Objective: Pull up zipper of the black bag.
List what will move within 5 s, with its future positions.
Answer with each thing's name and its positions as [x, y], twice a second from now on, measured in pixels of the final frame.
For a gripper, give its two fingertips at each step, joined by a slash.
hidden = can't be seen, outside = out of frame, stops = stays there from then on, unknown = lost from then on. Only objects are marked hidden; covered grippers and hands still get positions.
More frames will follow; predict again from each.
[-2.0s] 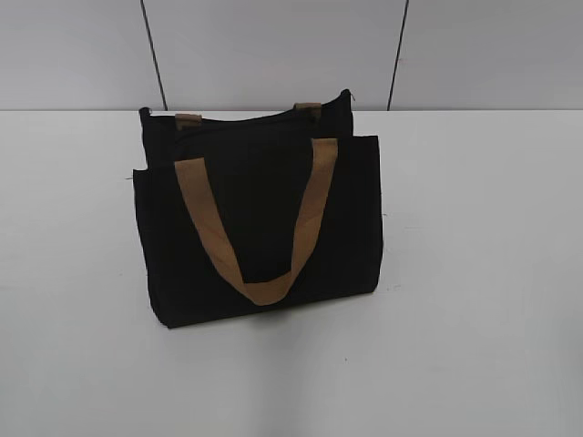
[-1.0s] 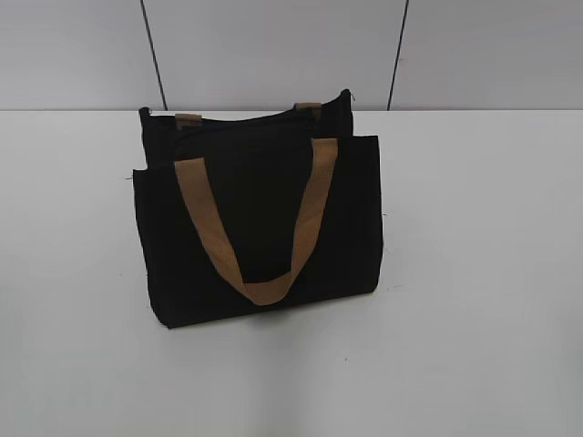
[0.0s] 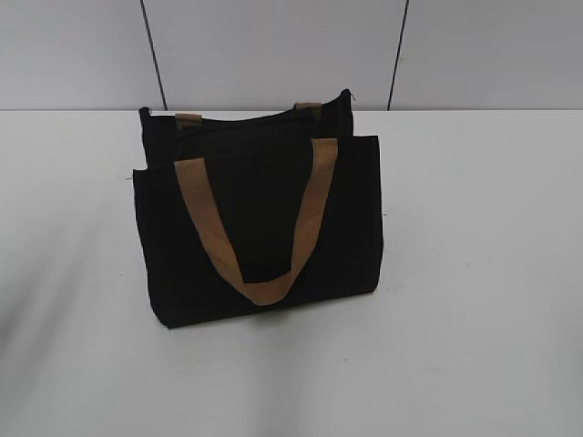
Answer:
metal zipper pull with ring: hidden hidden hidden hidden hidden hidden hidden hidden [124, 157] [138, 140] [142, 137]
robot's left gripper: outside [11, 147]/[45, 152] [67, 160]/[98, 168] [111, 229]/[133, 236] [132, 230]/[153, 240] [146, 212]/[169, 226] [153, 209]/[175, 224] [163, 217]/[177, 228] [159, 198]/[160, 198] [100, 88]/[101, 88] [104, 80]/[105, 81]

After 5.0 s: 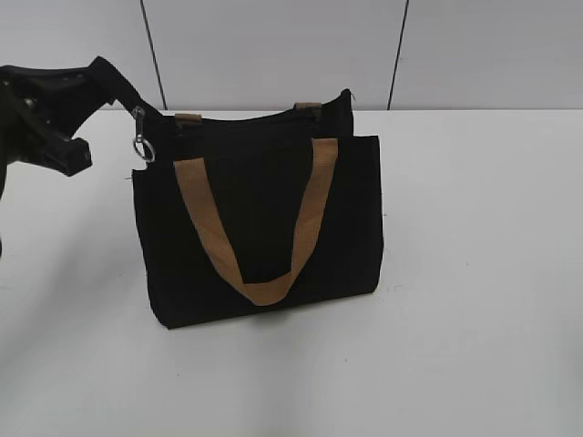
metal zipper pull with ring: [142, 137] [143, 133] [145, 129] [144, 126] [144, 125] [143, 121] [142, 115] [143, 123] [142, 137] [167, 131] [235, 113]
robot's left gripper: [104, 80]/[105, 81] [104, 62]/[105, 62] [116, 69]/[117, 70] [111, 65]/[112, 65] [110, 64]/[111, 65] [109, 64]/[110, 64] [109, 61]/[110, 61] [109, 76]/[110, 76] [93, 148]/[94, 149] [87, 162]/[88, 163] [87, 165]/[88, 165]
robot's right gripper: outside outside [405, 250]/[426, 205] [239, 160]/[261, 126] [152, 173]/[170, 149] [148, 165]/[169, 146] [135, 134]/[150, 121] [157, 149]/[157, 149] [161, 153]/[161, 153] [184, 127]/[184, 127] [254, 109]/[254, 109]

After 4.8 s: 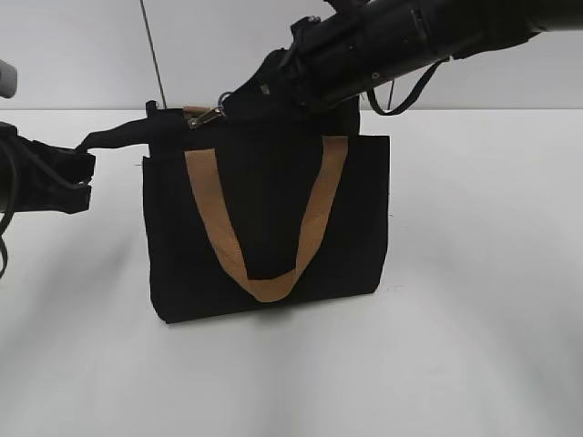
metal zipper pull with ring: [211, 112] [286, 114] [318, 122] [324, 126] stops
robot's left gripper: [87, 163]/[88, 164] [82, 173]/[84, 173] [83, 171]/[84, 172] [43, 181]/[76, 182] outside/[8, 226] outside outside stops
robot's right gripper: [232, 108]/[232, 108] [303, 118]/[303, 118] [356, 103]/[356, 103] [354, 77]/[377, 73] [337, 134]/[363, 118] [406, 185]/[439, 163] [532, 302]/[569, 267] outside stops

